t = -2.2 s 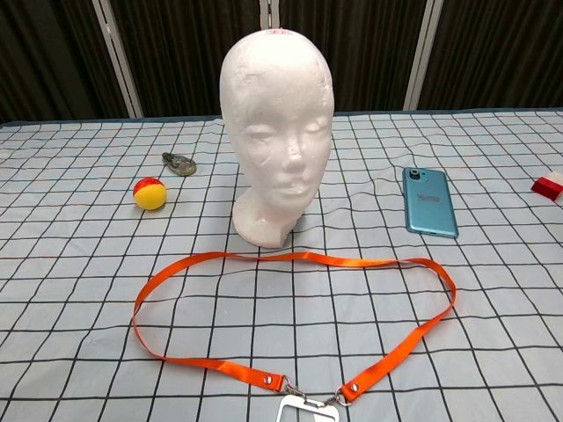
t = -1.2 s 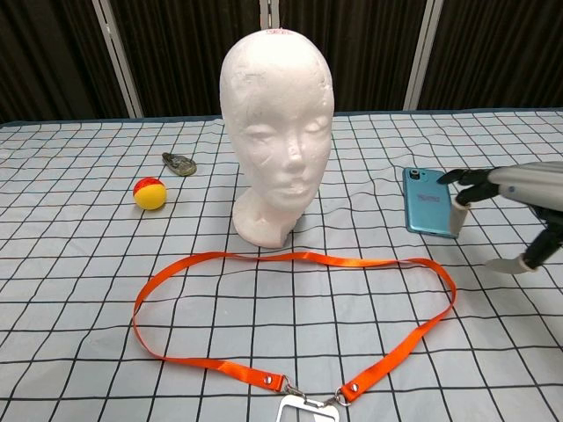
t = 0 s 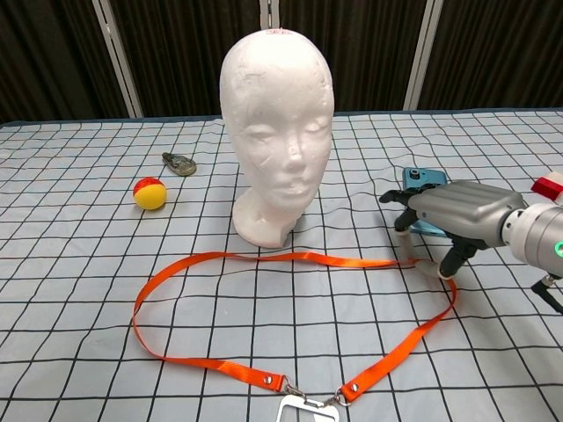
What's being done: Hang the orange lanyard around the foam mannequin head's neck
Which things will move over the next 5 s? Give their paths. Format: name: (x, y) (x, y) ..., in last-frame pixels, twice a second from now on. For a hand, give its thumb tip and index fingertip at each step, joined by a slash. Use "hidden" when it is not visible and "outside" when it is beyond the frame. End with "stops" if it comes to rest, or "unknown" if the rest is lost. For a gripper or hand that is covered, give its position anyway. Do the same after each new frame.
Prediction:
orange lanyard with badge holder: (295, 334) (297, 334) (299, 333) (298, 330) (298, 329) (299, 328) (300, 328) stops
left robot hand: outside outside outside (160, 232)/(173, 208) (205, 256)/(214, 239) (215, 256)/(223, 241) (215, 256)/(223, 240) (210, 258)/(218, 247) (208, 256)/(214, 249) (208, 254)/(212, 249) (195, 239)/(199, 235)
right robot hand: (416, 263)/(410, 259) (423, 257)/(419, 253) (428, 251)/(424, 247) (425, 246)/(422, 242) (422, 243)/(418, 239) (423, 241)/(419, 238) (425, 241)/(422, 238) (426, 245)/(422, 241) (426, 245)/(422, 241) (425, 242)/(421, 239) (423, 234)/(419, 231)

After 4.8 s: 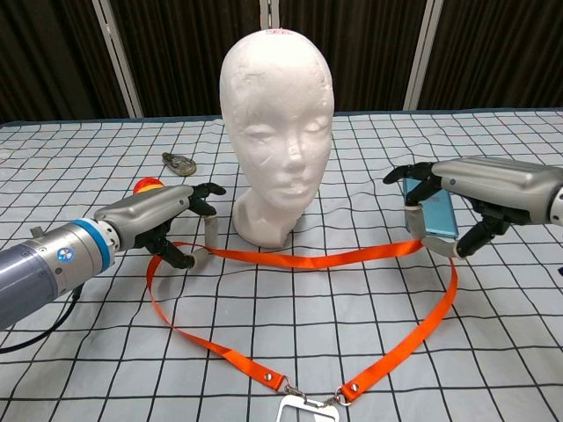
orange lanyard with badge holder: (302, 327) (297, 319) (290, 275) (287, 174) (289, 139) (290, 129) (288, 182) (287, 207) stops
left robot hand: (207, 251)/(211, 247) (177, 221)/(181, 216) (160, 137)/(165, 133) (143, 65)/(148, 59) (152, 27)/(155, 20) (164, 19)/(170, 15) (165, 62)/(163, 30) (143, 84)/(144, 31) outside outside outside
right robot hand: (423, 240)/(419, 237) (424, 226)/(419, 222) (413, 143)/(407, 140) (404, 39)/(399, 34) outside (402, 4)/(398, 0) (397, 53)/(392, 15) (413, 76)/(403, 21) (471, 71)/(474, 8) (519, 126)/(481, 101) (444, 200)/(385, 203)

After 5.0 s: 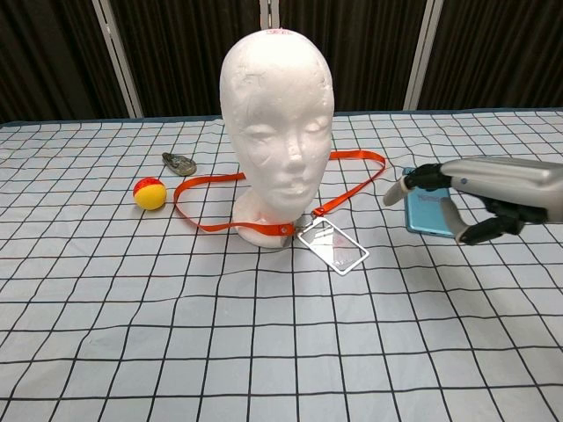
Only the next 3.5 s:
orange lanyard with badge holder: (287, 207) (287, 207) (287, 207) (286, 210) (282, 225) (280, 252) (282, 262) (282, 264)
right robot hand: (444, 200)/(385, 203) (388, 241)/(343, 245) (384, 249)/(342, 257) (388, 261)/(347, 278) (385, 304)/(340, 326) (392, 338)/(341, 366) (393, 354)/(336, 388) (483, 257)/(407, 279)

